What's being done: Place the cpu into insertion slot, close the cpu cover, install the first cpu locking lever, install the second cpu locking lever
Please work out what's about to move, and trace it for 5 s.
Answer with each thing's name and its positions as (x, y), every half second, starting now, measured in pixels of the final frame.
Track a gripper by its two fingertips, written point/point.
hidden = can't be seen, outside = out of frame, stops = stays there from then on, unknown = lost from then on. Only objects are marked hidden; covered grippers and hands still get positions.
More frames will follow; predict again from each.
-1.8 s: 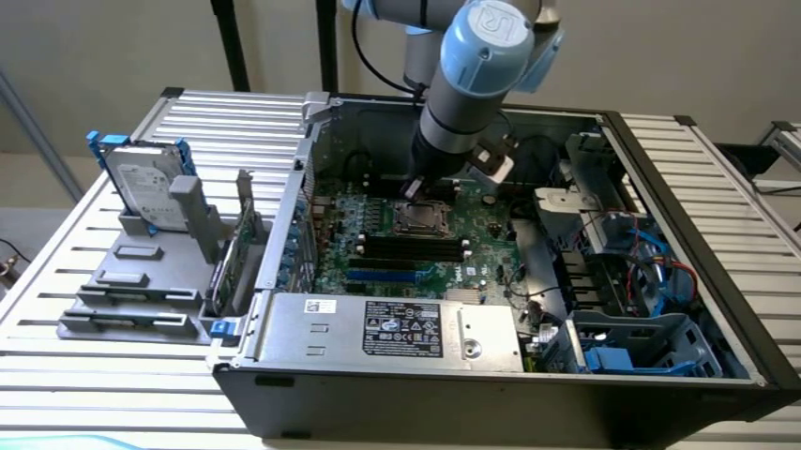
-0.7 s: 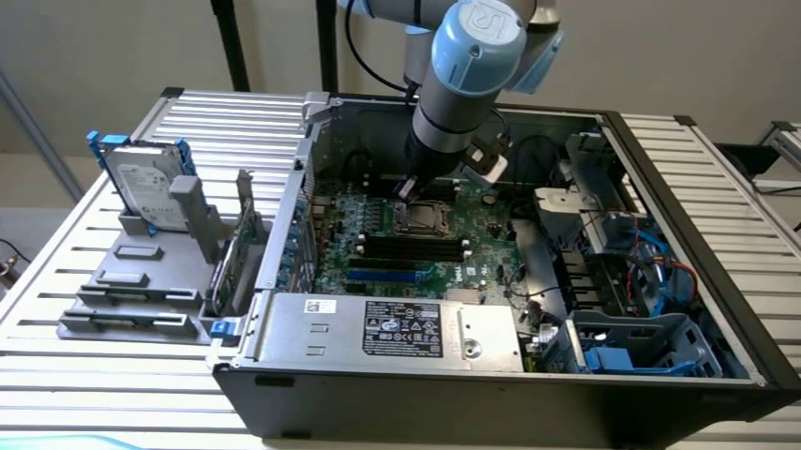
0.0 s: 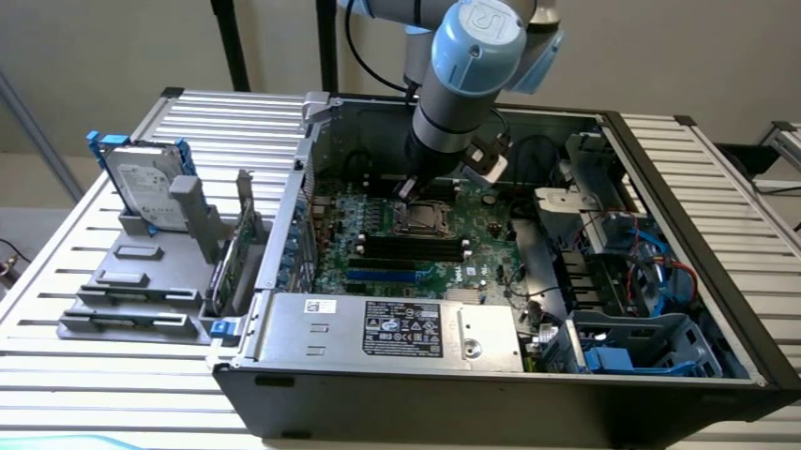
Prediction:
gripper: (414, 199)/(414, 198) (414, 198)/(414, 198) (415, 199)/(415, 198) (417, 202)/(417, 202) (418, 205)/(418, 205) (418, 211)/(419, 210) (413, 216)/(414, 216) (407, 216)/(408, 215) (405, 215)/(405, 215) (400, 216)/(400, 216) (398, 220)/(398, 219)

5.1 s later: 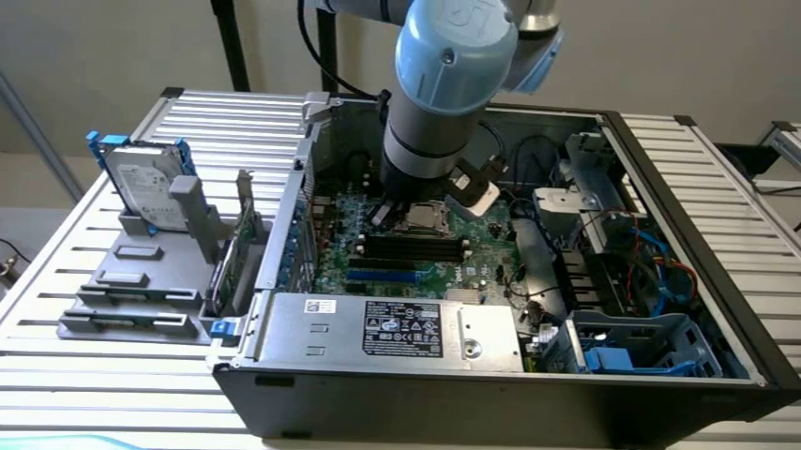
gripper: (398, 220)/(398, 220) (396, 224)/(397, 224) (394, 227)/(395, 227) (391, 228)/(392, 228) (390, 228)/(390, 228) (390, 229)/(390, 228) stops

